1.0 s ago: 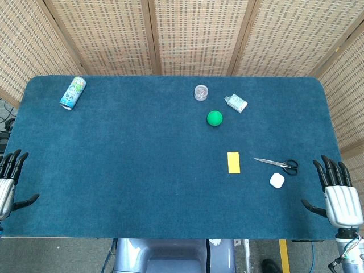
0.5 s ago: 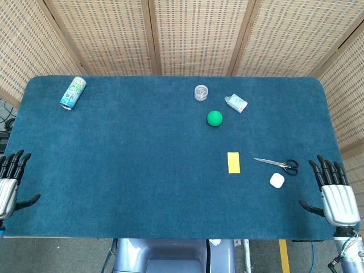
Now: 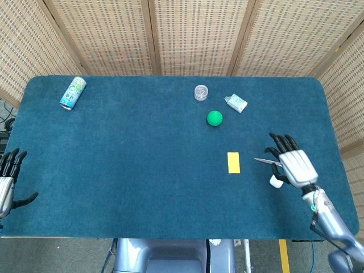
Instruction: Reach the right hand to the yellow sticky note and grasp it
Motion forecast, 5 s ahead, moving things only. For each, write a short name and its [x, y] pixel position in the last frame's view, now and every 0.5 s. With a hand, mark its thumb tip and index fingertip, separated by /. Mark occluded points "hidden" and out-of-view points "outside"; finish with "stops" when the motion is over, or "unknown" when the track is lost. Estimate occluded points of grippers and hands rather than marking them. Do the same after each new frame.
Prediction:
right hand: [273, 164]/[265, 151] [247, 147]/[241, 142] [241, 156]/[235, 146] [240, 158]/[235, 146] [240, 160]/[233, 150] [236, 161]/[230, 144] [237, 159]/[231, 139] [238, 156]/[236, 143] [237, 156]/[235, 147] [237, 157]/[234, 150] [236, 157]/[234, 151]

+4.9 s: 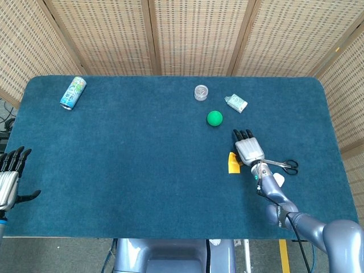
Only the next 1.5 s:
yellow sticky note: [234, 163] [234, 163] [235, 165] [243, 199]
right hand: [237, 157]/[234, 151] [236, 156]/[234, 151] [235, 160]/[233, 154] [251, 194]/[248, 187]

